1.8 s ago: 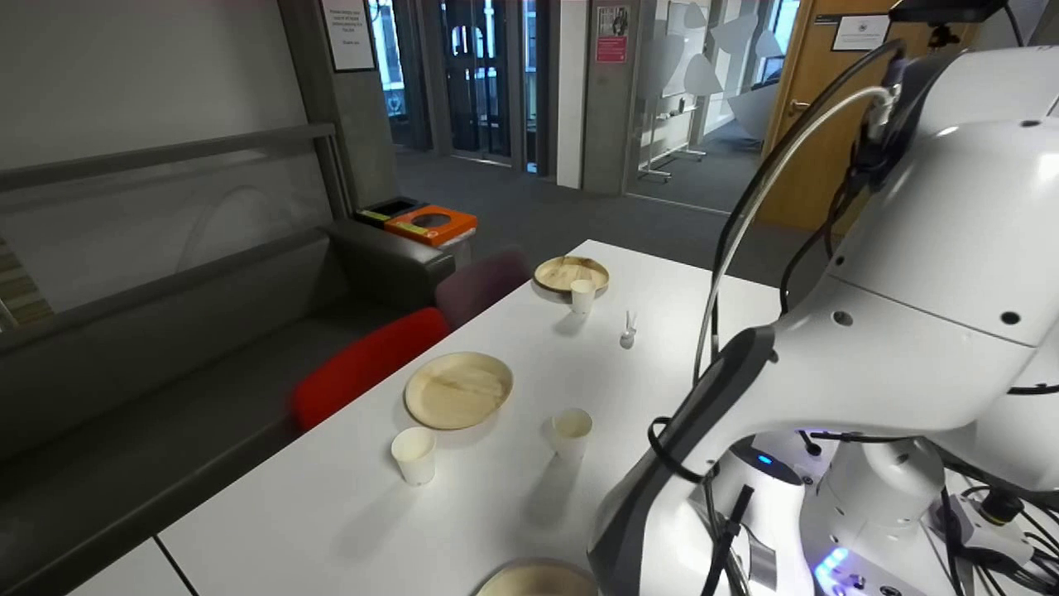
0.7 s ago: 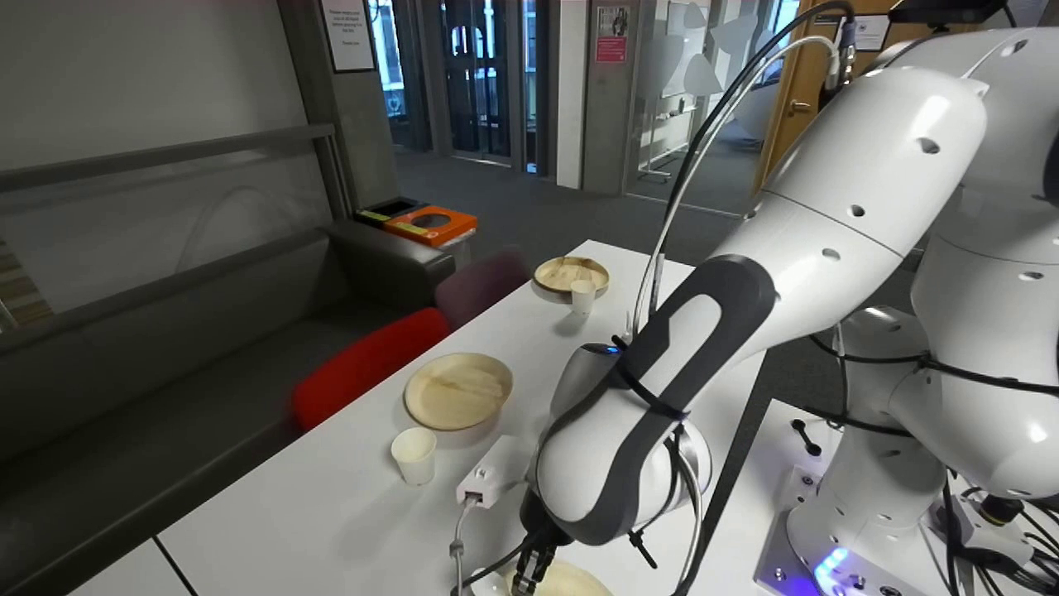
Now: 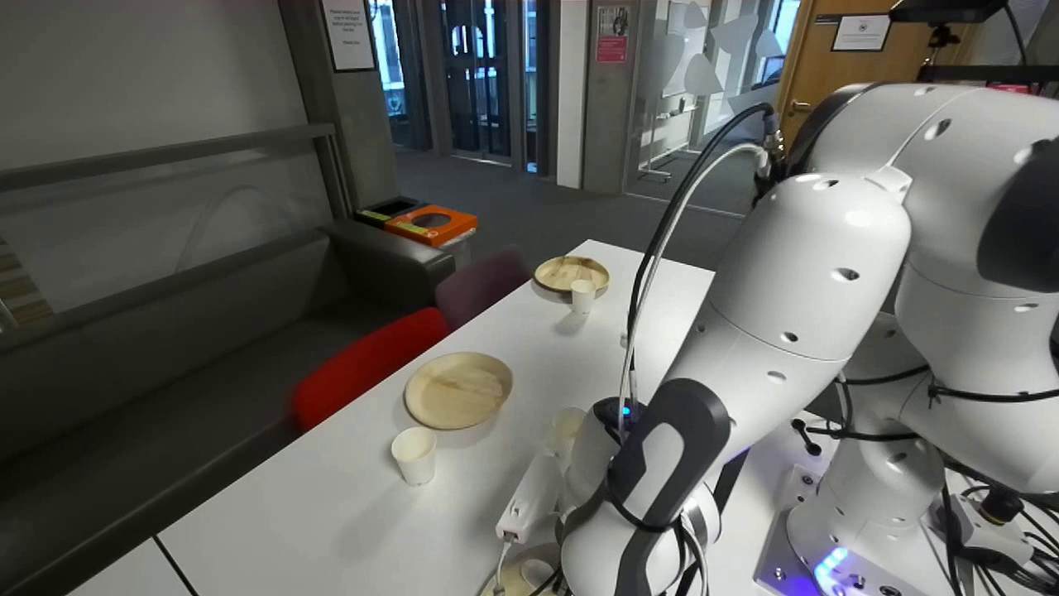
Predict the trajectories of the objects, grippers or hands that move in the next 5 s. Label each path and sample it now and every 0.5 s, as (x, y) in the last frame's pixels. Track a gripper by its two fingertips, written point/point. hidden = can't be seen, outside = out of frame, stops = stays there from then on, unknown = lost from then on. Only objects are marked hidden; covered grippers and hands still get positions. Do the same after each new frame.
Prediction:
white plastic spoon: (548, 586) (552, 588) (548, 592) (539, 590) (541, 593) (544, 594) (541, 594) (533, 594) (528, 594) hidden hidden
gripper: (560, 590)/(562, 584) (564, 587)/(566, 580) (563, 593)/(564, 587) outside/(551, 594) outside outside outside outside outside outside outside

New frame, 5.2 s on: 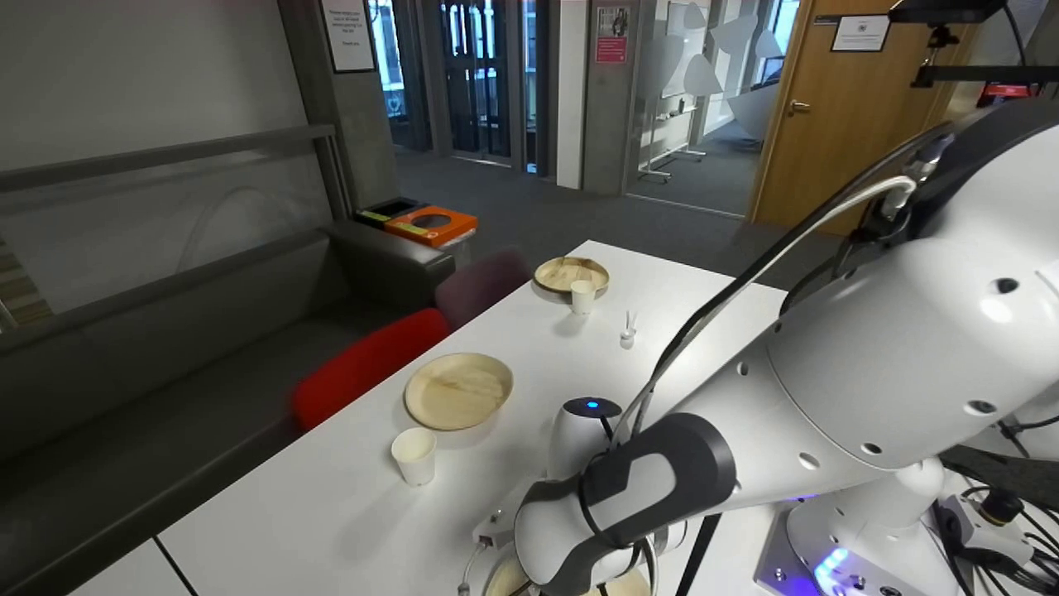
gripper: outside outside outside outside outside/(595, 590) outside/(595, 577) outside/(597, 565) (587, 582)/(595, 525) (589, 566)/(596, 511) (579, 518)/(576, 467) (579, 458)/(566, 415)

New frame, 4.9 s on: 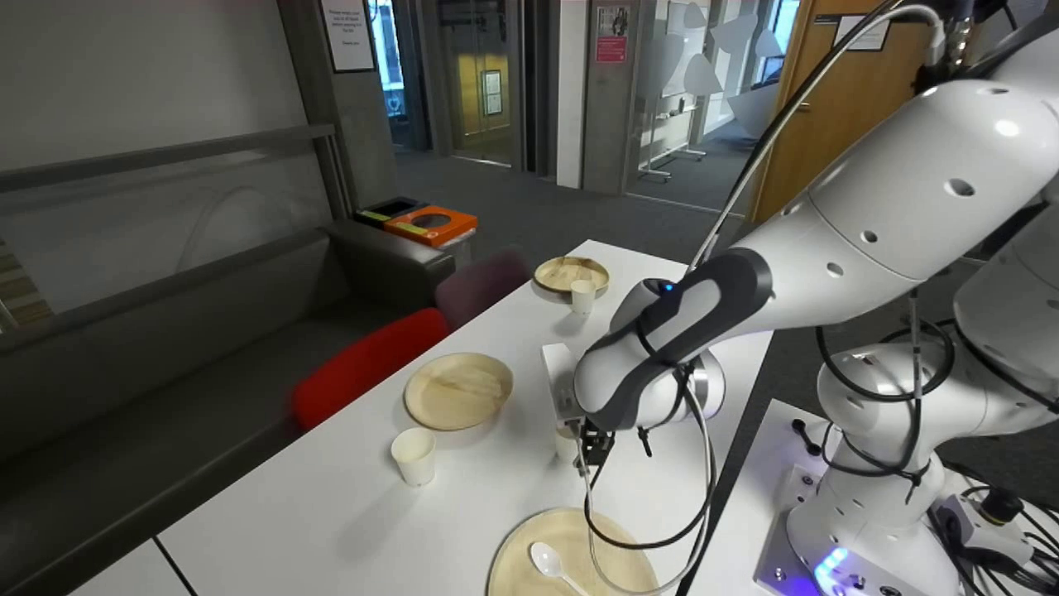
gripper: (578, 463)/(567, 419) (594, 435)/(573, 398) (627, 404)/(601, 371) (641, 414)/(598, 379) (623, 397)/(569, 376) (613, 394)/(558, 382) (593, 376)/(540, 364) (551, 325)/(499, 325) (533, 319)/(485, 335) (533, 322)/(486, 340) (517, 414)/(474, 447)

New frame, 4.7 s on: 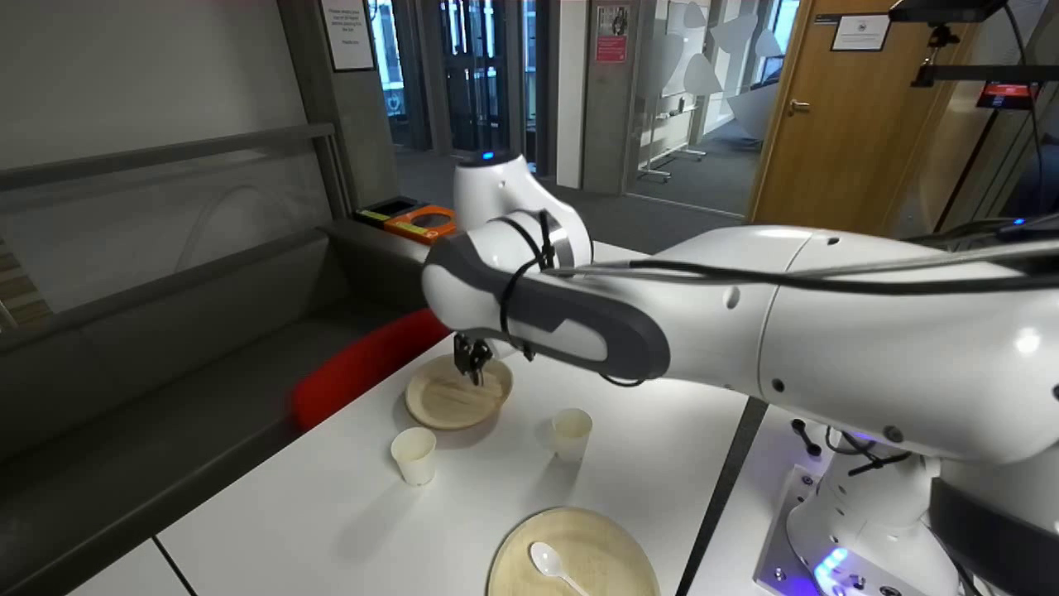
round wooden plate: (572, 574) (572, 574) (572, 574) (572, 574) (572, 574) (572, 574) (573, 574) (574, 571) (575, 569) (577, 556) (579, 539)
gripper: (528, 357)/(482, 381) (512, 460)/(471, 501) (523, 522)/(482, 572) (512, 548)/outside outside outside outside outside outside outside outside

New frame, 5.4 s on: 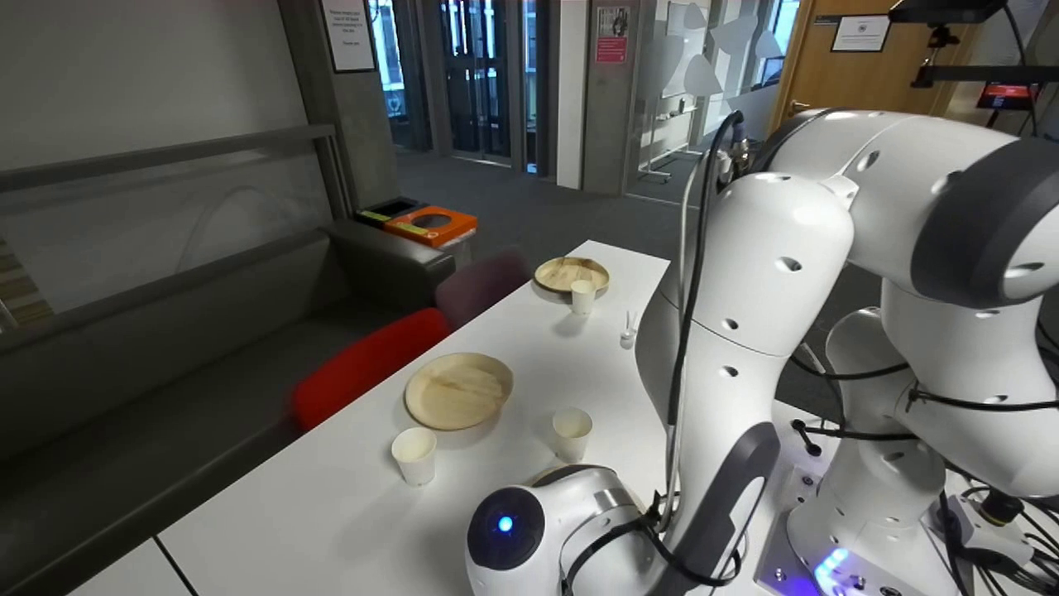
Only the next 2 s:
gripper: outside outside outside (581, 548)/outside (579, 454)/(503, 474)

